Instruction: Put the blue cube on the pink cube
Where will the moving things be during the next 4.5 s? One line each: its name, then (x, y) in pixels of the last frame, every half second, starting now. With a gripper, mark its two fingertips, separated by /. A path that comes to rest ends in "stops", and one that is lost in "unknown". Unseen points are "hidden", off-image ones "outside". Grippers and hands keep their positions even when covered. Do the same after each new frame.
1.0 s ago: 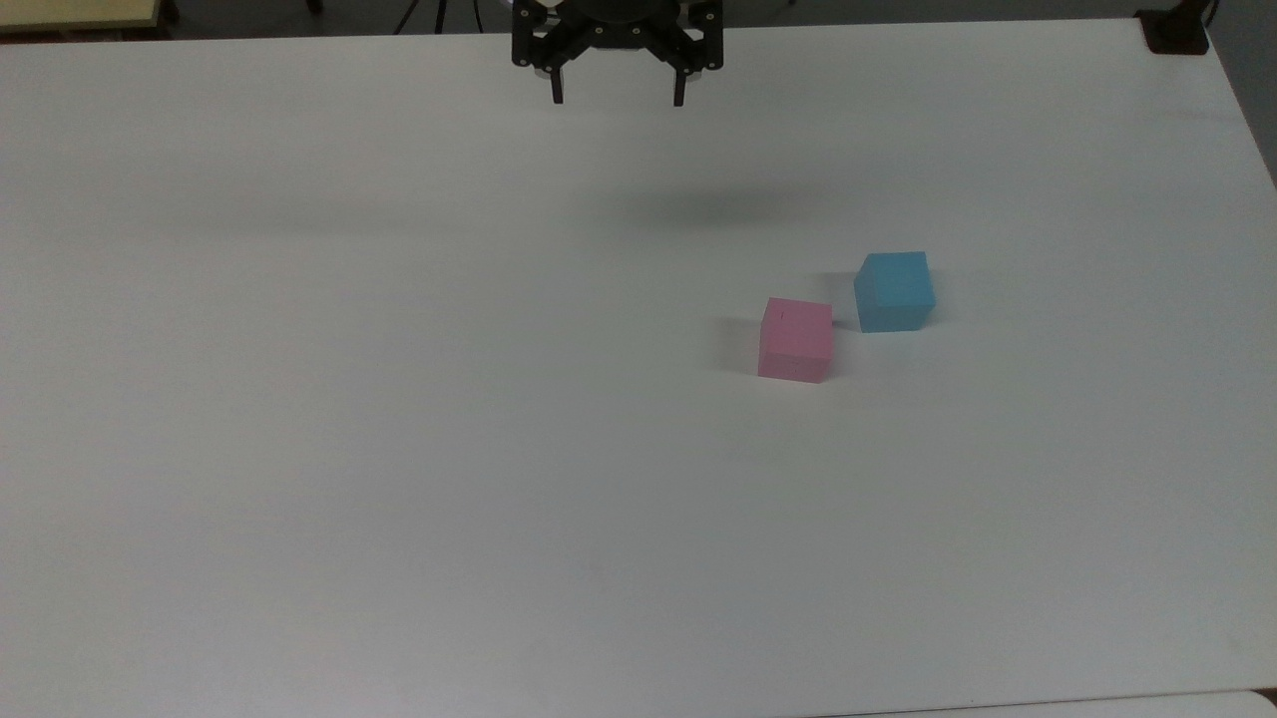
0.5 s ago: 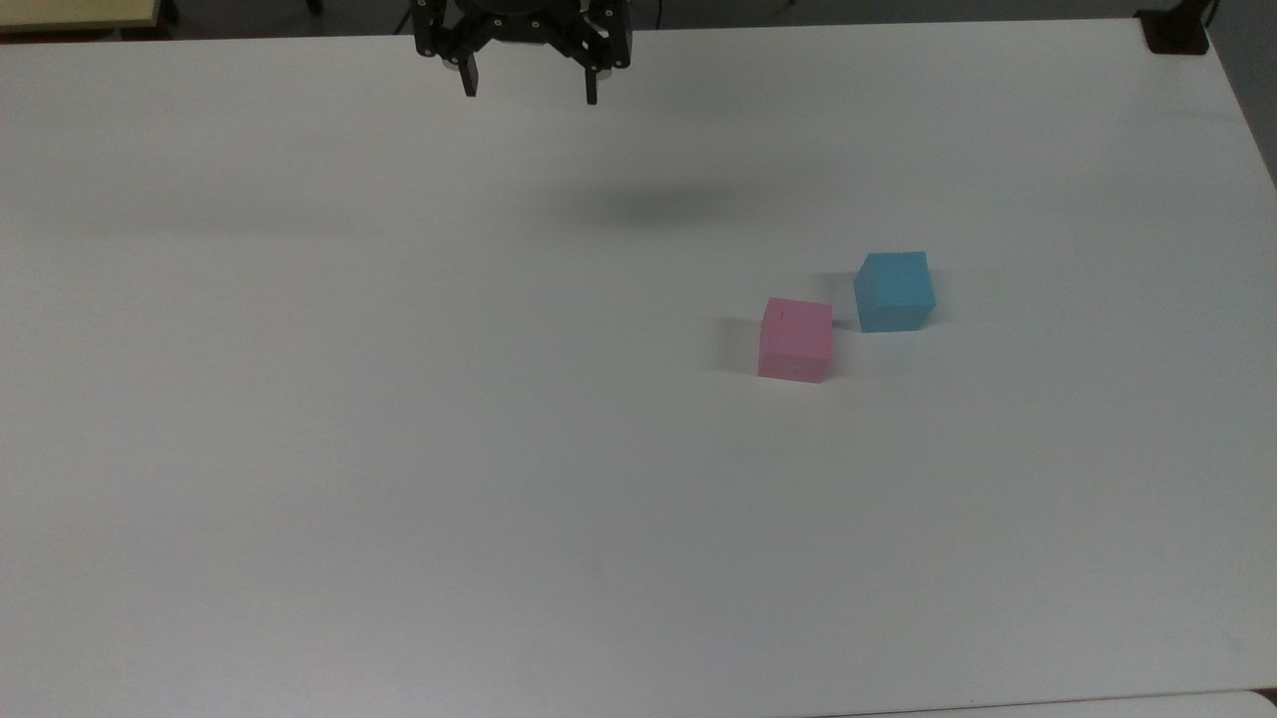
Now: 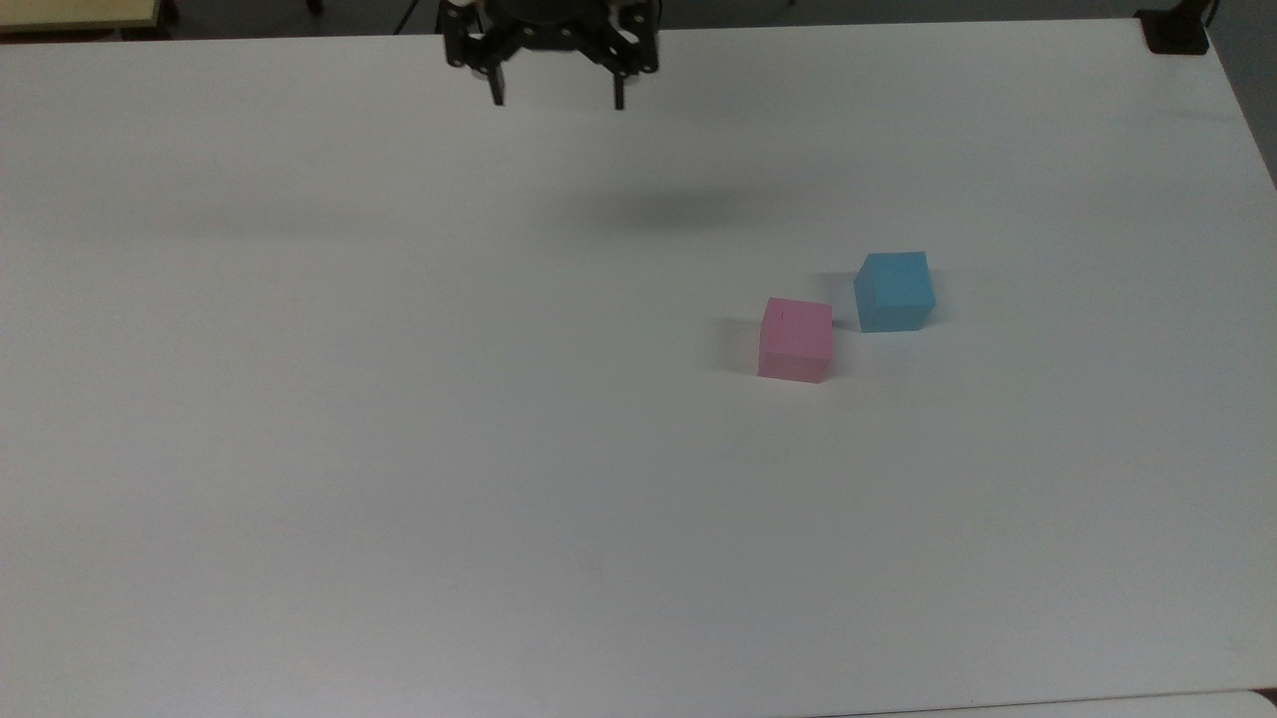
blue cube: (894, 291) (894, 291) (893, 292) (892, 293) (894, 290) (878, 266) (812, 284) (794, 305) stops
gripper: (509, 92)/(621, 103) (755, 176)/(855, 182) (843, 227)/(932, 231) (851, 271)/(934, 277) (871, 273)/(934, 277) (852, 245)/(907, 249) (765, 265)/(822, 273) (761, 272)/(840, 282) (739, 231)/(841, 246) (562, 72)/(679, 80)

